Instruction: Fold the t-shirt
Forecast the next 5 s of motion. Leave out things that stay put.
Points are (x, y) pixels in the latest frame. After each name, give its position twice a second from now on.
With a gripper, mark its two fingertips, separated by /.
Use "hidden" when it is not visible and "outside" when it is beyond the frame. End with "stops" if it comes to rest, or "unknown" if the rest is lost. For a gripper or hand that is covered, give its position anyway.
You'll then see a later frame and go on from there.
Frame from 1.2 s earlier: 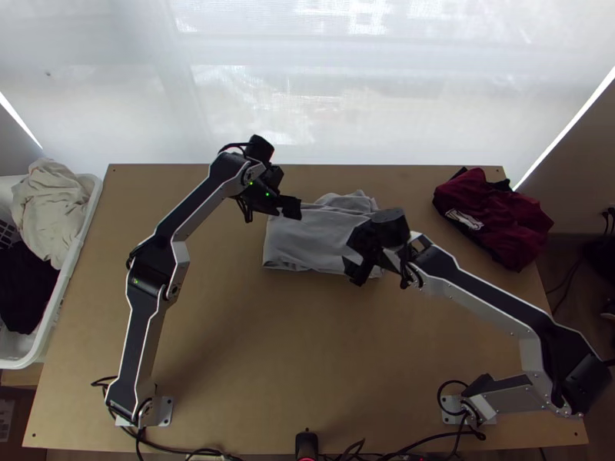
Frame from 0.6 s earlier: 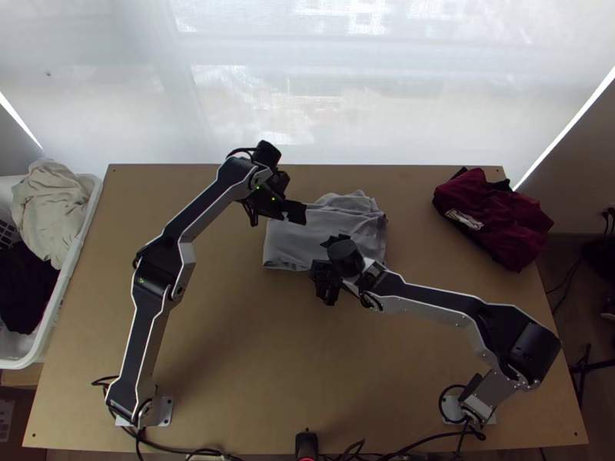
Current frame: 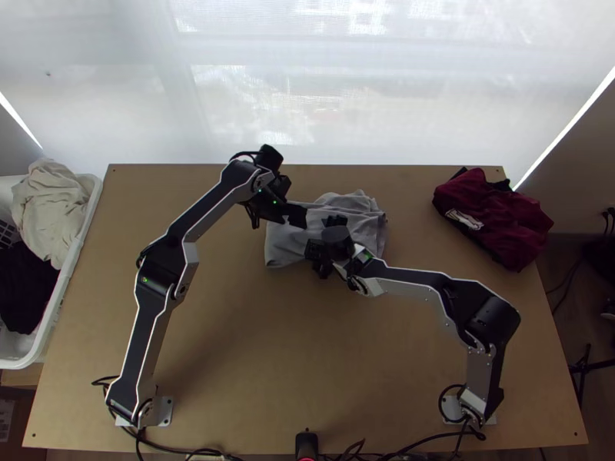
gray t-shirt: (326, 232) (328, 229) (349, 224) (384, 211) (478, 183) (536, 198) (517, 206) (500, 206) (490, 206) stops
robot's left gripper: (284, 223)/(307, 229) (284, 228)/(308, 233) (274, 215)/(298, 219) (248, 193)/(274, 194) (213, 184)/(240, 182) (195, 191)/(223, 188) (184, 196)/(211, 191) (171, 201)/(198, 195) (170, 202)/(198, 195) (170, 208)/(198, 202) (166, 213)/(194, 207)
robot's right gripper: (316, 251)/(324, 222) (323, 235)/(325, 230) (334, 219)/(336, 215) (370, 193)/(374, 188) (481, 157)/(487, 154) (554, 174)/(561, 172) (525, 186)/(531, 184) (478, 190)/(483, 189) (475, 200)/(510, 191) (500, 164)/(542, 160) (464, 194)/(496, 192)

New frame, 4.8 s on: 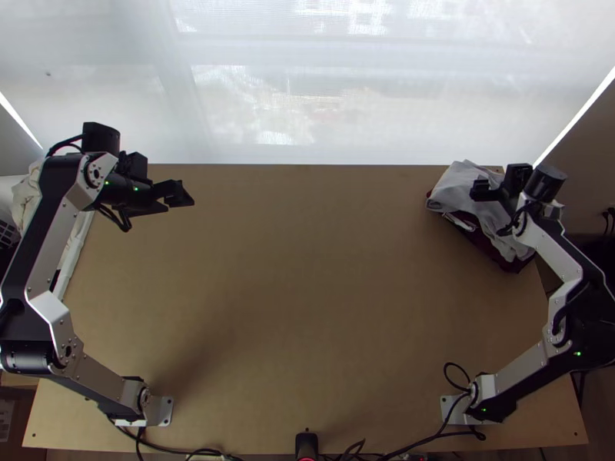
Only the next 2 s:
robot's left gripper: (167, 211)/(195, 204) (165, 218)/(193, 211) (157, 217)/(187, 211) (121, 206)/(158, 205) (106, 272)/(146, 271)
robot's right gripper: (476, 174)/(511, 172) (459, 213)/(489, 210) (476, 179)/(512, 176) (470, 174)/(514, 165) (454, 251)/(500, 246)

